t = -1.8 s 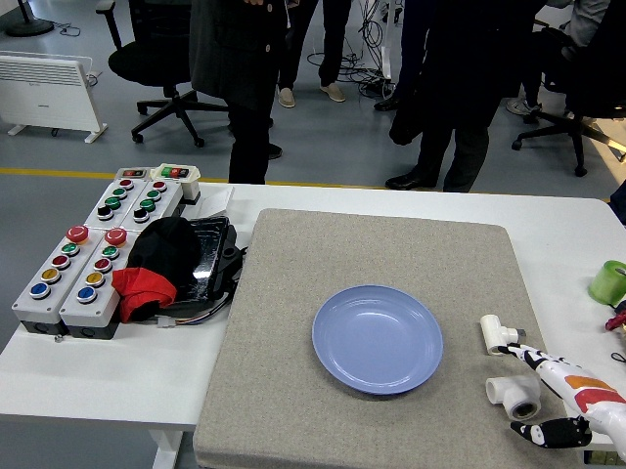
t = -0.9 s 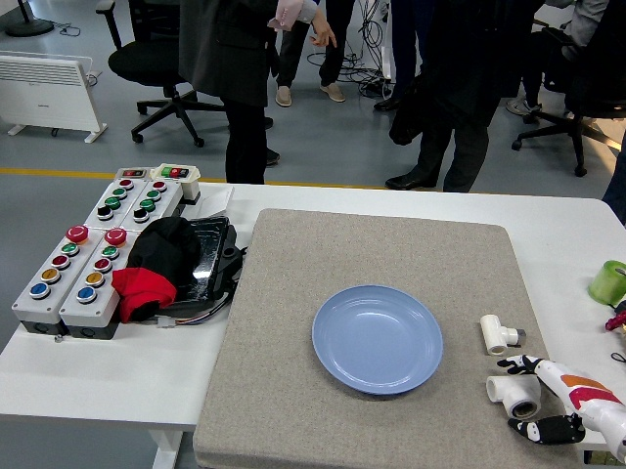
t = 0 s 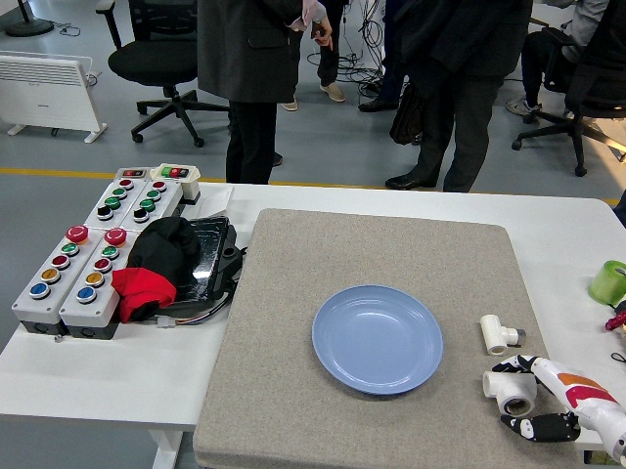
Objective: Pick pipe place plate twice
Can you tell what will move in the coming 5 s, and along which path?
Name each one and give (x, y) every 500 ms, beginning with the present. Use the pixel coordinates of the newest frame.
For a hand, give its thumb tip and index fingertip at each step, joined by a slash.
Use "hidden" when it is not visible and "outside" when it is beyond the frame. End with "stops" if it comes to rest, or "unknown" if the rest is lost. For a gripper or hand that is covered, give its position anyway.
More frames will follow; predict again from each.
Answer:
large white tee pipe fitting: (511, 391) (491, 368) (415, 341) (359, 326) (343, 329) (349, 333) stops
five-fingered robot hand: (502, 418)/(492, 369) (483, 396)/(473, 347) (410, 369)/(396, 322) (356, 354)/(340, 310) (341, 356)/(324, 311) (343, 356)/(325, 302) (381, 316)/(367, 257) (463, 321)/(455, 260) (484, 341)/(477, 281) (486, 354)/(477, 299) (486, 356)/(475, 310)

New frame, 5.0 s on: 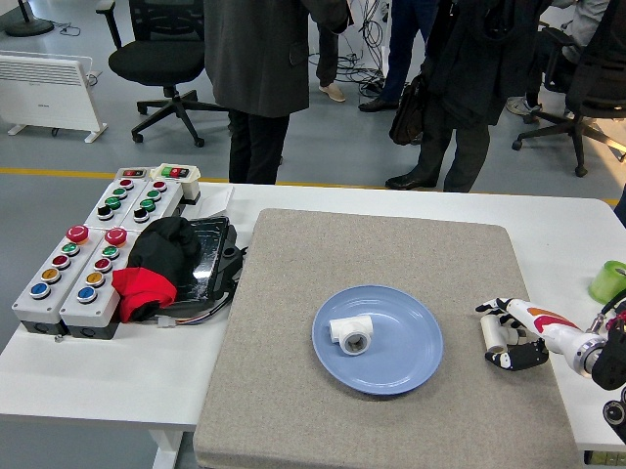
slim white tee fitting with metal nut: (500, 335) (497, 327) (478, 323) (430, 335) (398, 351) stops
five-fingered robot hand: (486, 356)/(475, 310) (482, 346)/(474, 305) (461, 343)/(453, 304) (416, 358)/(403, 319) (389, 374)/(372, 331) (396, 357)/(379, 302) (439, 298)/(441, 238) (519, 256)/(537, 214) (576, 279)/(583, 265) (587, 290)/(594, 276) (594, 289)/(601, 275)

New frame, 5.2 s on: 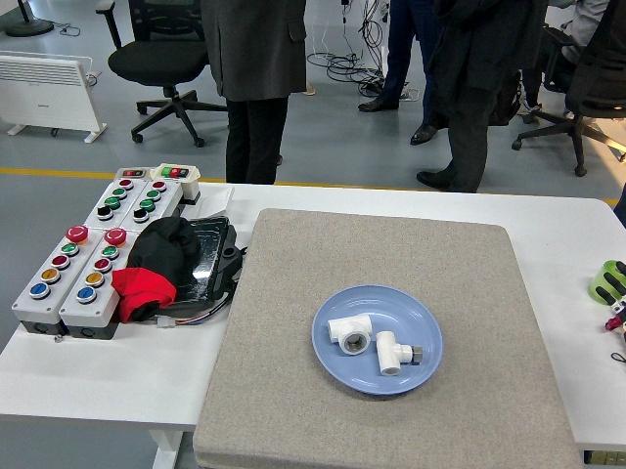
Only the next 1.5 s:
human hand: outside outside (530, 212)/(505, 221) (423, 321)/(379, 326)

